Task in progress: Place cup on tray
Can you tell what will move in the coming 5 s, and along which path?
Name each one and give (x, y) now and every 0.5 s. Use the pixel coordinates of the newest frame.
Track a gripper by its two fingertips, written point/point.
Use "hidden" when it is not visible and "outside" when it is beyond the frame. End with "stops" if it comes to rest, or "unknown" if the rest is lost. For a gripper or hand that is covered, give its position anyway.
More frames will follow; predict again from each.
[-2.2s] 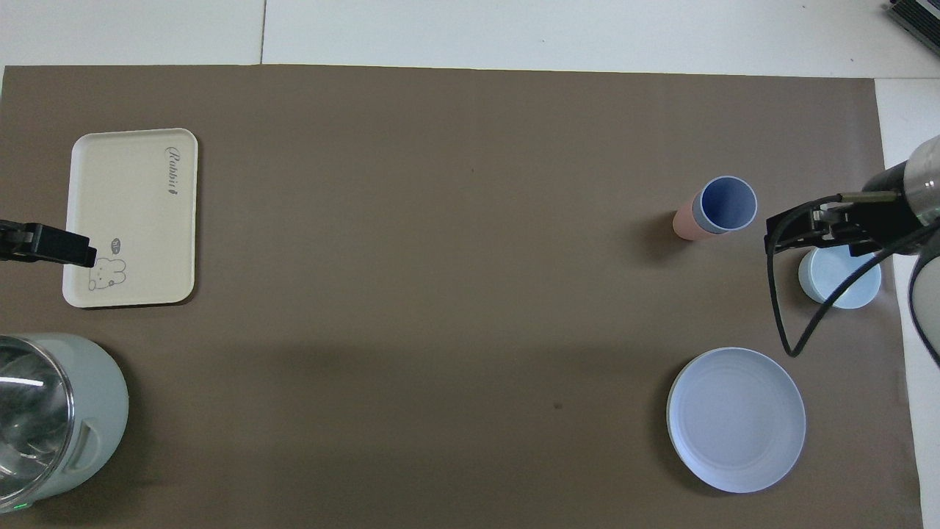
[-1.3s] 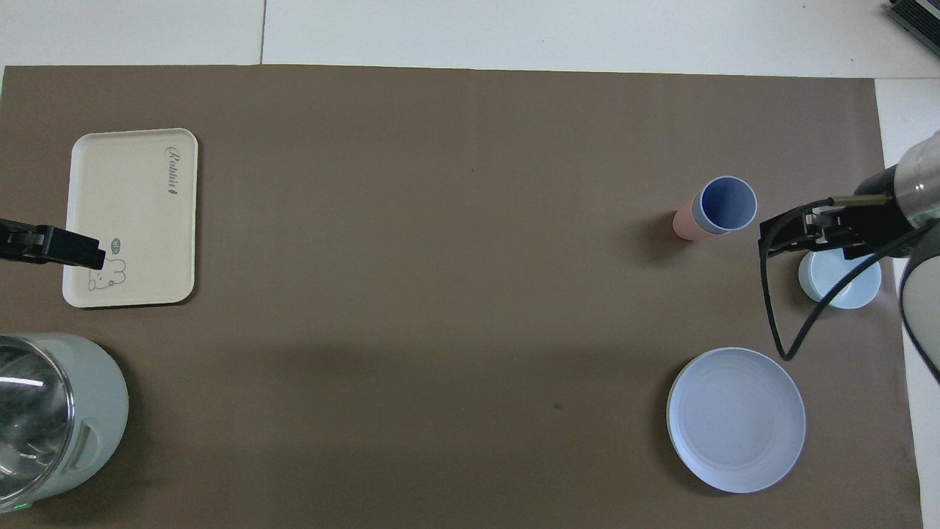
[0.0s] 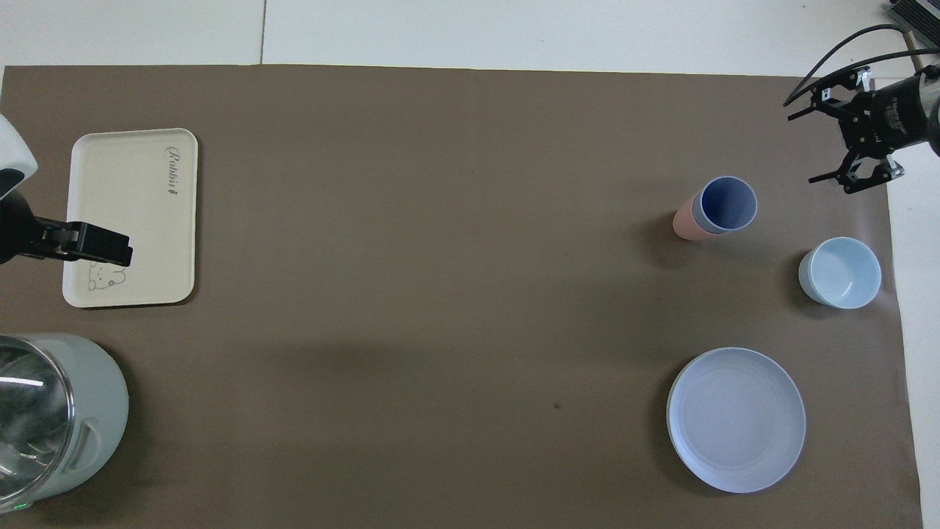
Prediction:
blue cup: (720, 207) (720, 207) (720, 207) (720, 207) (718, 211) (709, 216) (679, 224) (602, 232) (524, 233) (460, 227) (463, 225)
pink cup: (703, 215) (703, 215) (703, 215) (703, 215) (702, 216) (693, 221) (663, 228) (594, 237) (524, 237) (468, 232) (470, 231)
robot's left gripper: (124, 256)/(44, 250) (125, 256)/(44, 250) (125, 255)/(44, 250) (125, 255)/(44, 250) (125, 254)/(44, 249) (125, 254)/(44, 249) (125, 254)/(44, 249) (129, 252)/(49, 248) (259, 218)/(190, 240) (418, 214)/(358, 248) (463, 217)/(416, 244)
robot's right gripper: (816, 175)/(796, 118) (783, 201)/(768, 149) (749, 223)/(734, 174) (720, 246)/(707, 198) (710, 246)/(699, 196) (690, 244)/(683, 202) (665, 252)/(656, 208) (578, 266)/(566, 219) (497, 270)/(491, 218) (466, 265)/(464, 212) (468, 262)/(466, 210)

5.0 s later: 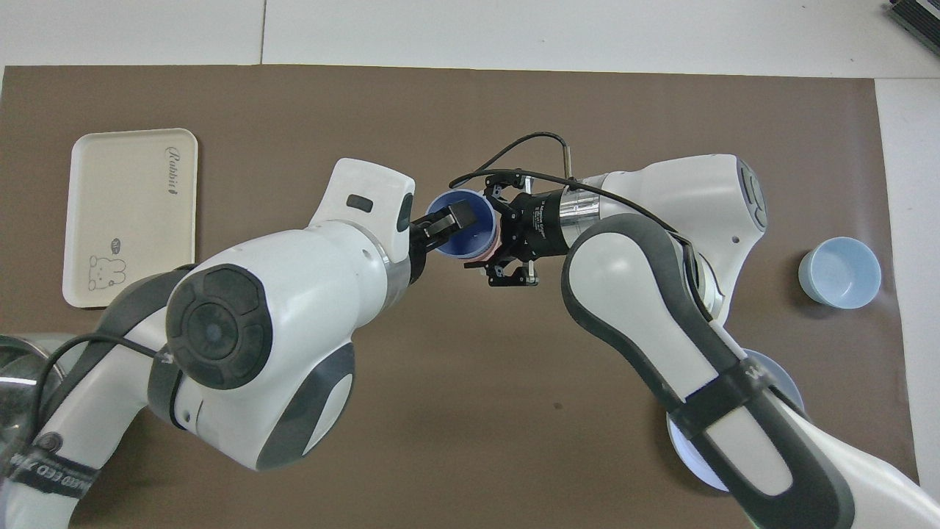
blue cup: (463, 225) (461, 220) (438, 198) (341, 171) (147, 192) (102, 222) (113, 224) (124, 227) stops
pink cup: (470, 231) (472, 228) (479, 222) (524, 204) (641, 201) (680, 212) (687, 211) (693, 209) stops
robot's left gripper: (463, 217)/(417, 244) (439, 223)/(433, 227) (413, 209)/(409, 212) (235, 165)/(231, 168) (66, 211)/(63, 213) (93, 231)/(89, 233) (110, 215)/(81, 225) (114, 209)/(50, 221) (178, 238)/(108, 235) (110, 262)/(27, 250) (114, 270)/(34, 262)
robot's right gripper: (468, 262)/(466, 210) (470, 258)/(469, 205) (475, 253)/(475, 200) (559, 226)/(565, 177) (650, 230)/(656, 187) (665, 240)/(668, 199) (679, 233)/(687, 184) (724, 237)/(722, 187) (789, 241)/(753, 205) (810, 259)/(750, 243) (807, 265)/(739, 255)

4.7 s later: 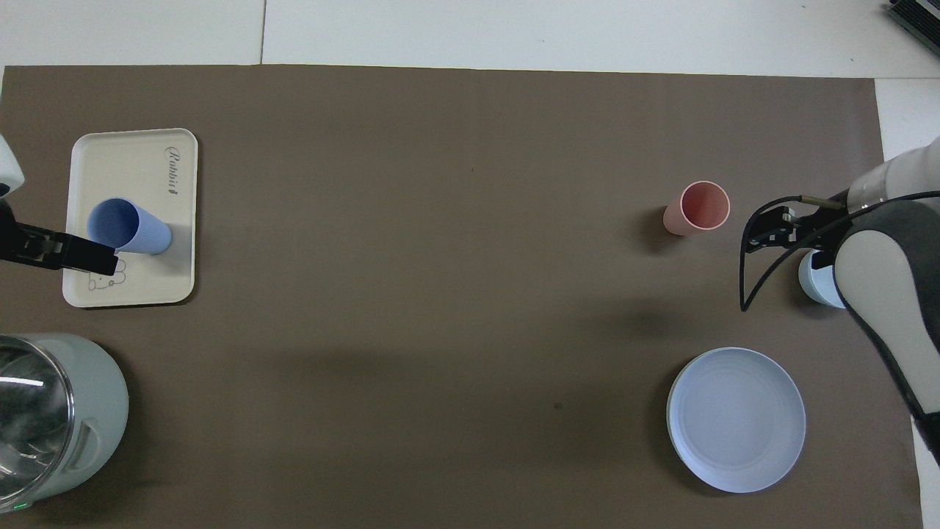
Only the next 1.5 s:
robot's right gripper: (810, 262)/(747, 247) (807, 261)/(737, 253) (834, 229)/(757, 224) (852, 232)/(773, 230)

